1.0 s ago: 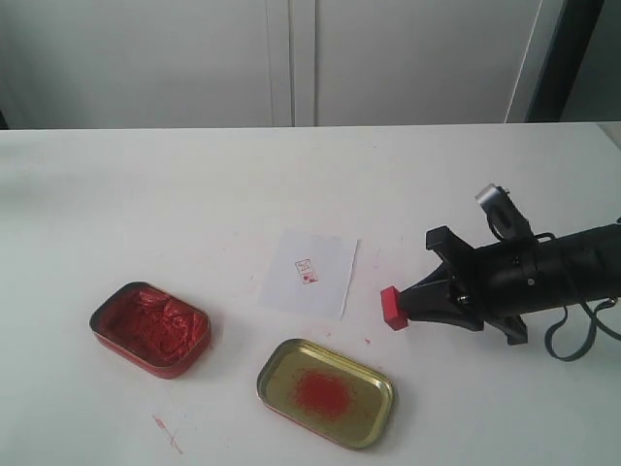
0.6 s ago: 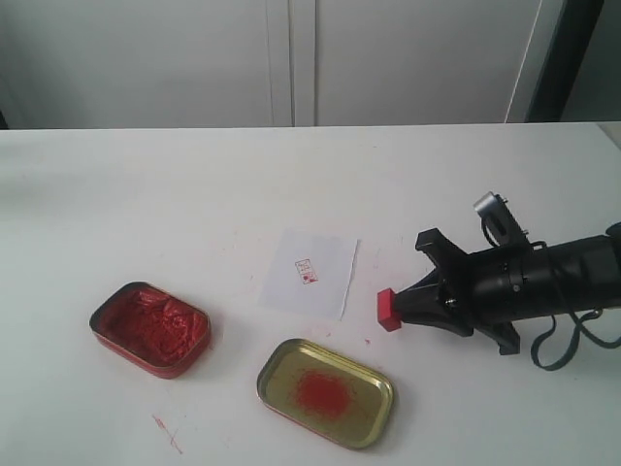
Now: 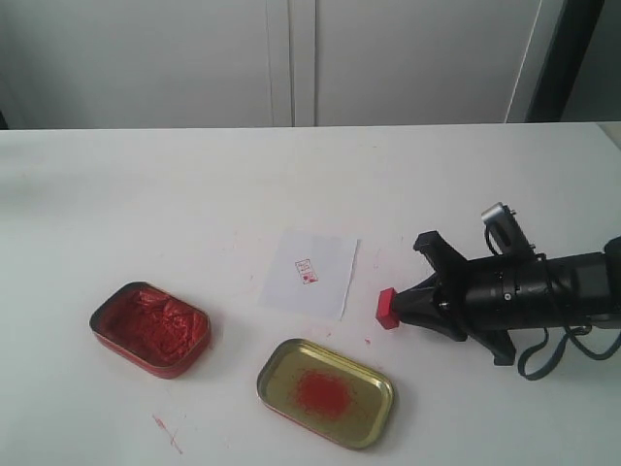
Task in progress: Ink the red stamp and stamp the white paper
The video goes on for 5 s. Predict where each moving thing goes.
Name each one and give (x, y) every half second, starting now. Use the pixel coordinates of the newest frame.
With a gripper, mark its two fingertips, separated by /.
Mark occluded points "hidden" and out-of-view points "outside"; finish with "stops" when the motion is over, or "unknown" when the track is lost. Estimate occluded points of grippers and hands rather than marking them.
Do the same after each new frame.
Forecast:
red stamp: (401, 310) (399, 317) (404, 328) (406, 329) (408, 329) (412, 330) stops
robot's right gripper: (390, 301)/(395, 310) (386, 309)/(392, 317) (388, 315)/(401, 331) (382, 308)/(407, 338) (388, 313)/(415, 342) (409, 318)/(441, 339) (421, 308)/(447, 320) (443, 299)/(443, 299) (454, 308)/(454, 308) (518, 342)/(519, 342) (539, 366)/(539, 366)

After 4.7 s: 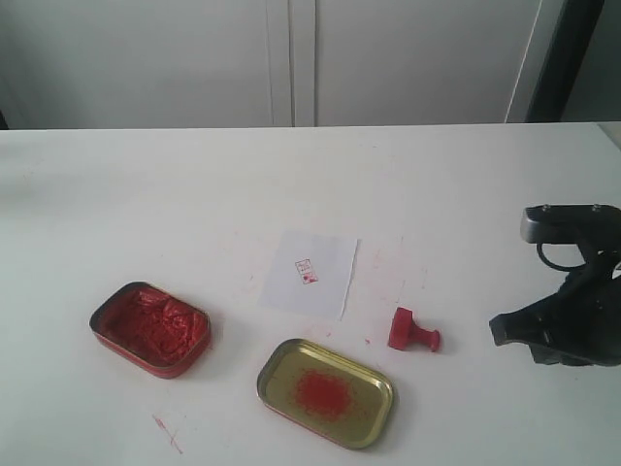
robot's right gripper: (535, 356)/(535, 356) (546, 369)/(547, 369) (614, 326)/(614, 326) outside outside outside outside outside outside outside outside

